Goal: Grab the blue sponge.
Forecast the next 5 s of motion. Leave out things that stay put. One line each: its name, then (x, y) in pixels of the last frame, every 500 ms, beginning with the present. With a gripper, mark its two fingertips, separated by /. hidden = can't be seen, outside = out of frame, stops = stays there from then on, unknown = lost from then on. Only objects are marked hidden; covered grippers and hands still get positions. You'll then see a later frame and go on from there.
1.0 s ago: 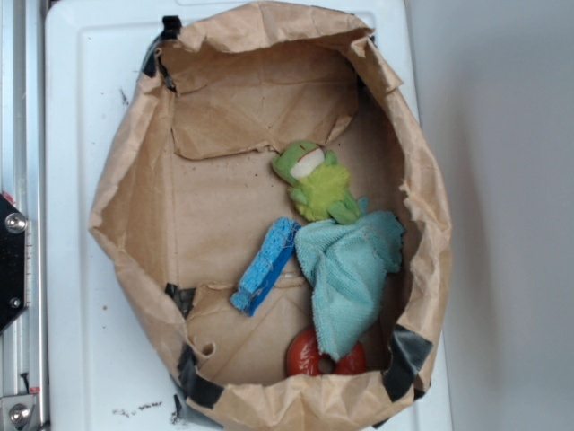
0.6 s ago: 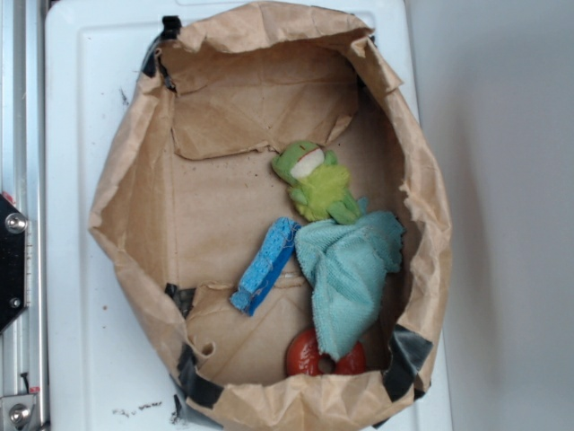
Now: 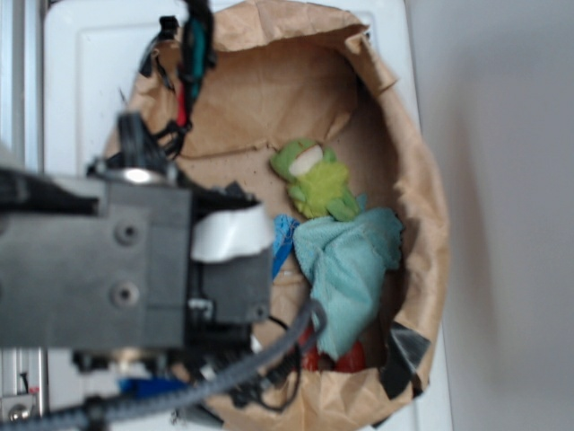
blue sponge: (266, 266) (266, 266) (266, 266) (269, 268) (275, 273) hidden hidden (286, 276) stops
red toy donut: (326, 362) (326, 362) (326, 362) (326, 362) (326, 362) (323, 362) (270, 361) stops
black robot gripper: (229, 332)/(175, 247) (258, 299)/(204, 234) (280, 289)/(231, 236) (295, 309)/(245, 258) (307, 330)/(258, 281) (319, 343)/(271, 301) (273, 340)/(240, 289) (260, 310)/(216, 254) (283, 291)/(233, 240) (293, 291)/(242, 243) (303, 292)/(250, 246)

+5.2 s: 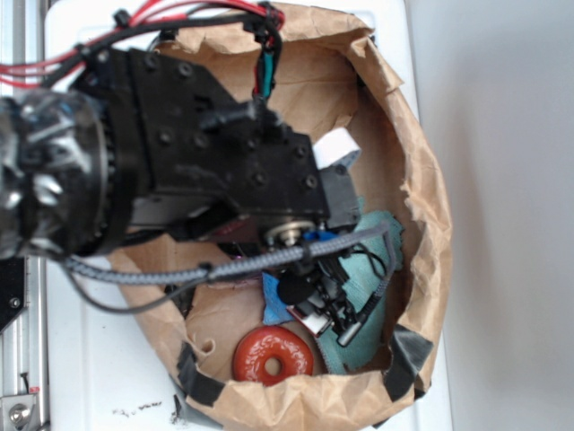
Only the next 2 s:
blue sponge: (286, 276) (282, 278) (267, 282) (246, 248) (230, 190)
red toy donut: (273, 361) (271, 362) (265, 365) stops
black robot gripper: (308, 292)/(254, 247) (308, 299)/(253, 262) (293, 304)/(243, 273) (273, 272)/(220, 235) (260, 220)/(197, 171)

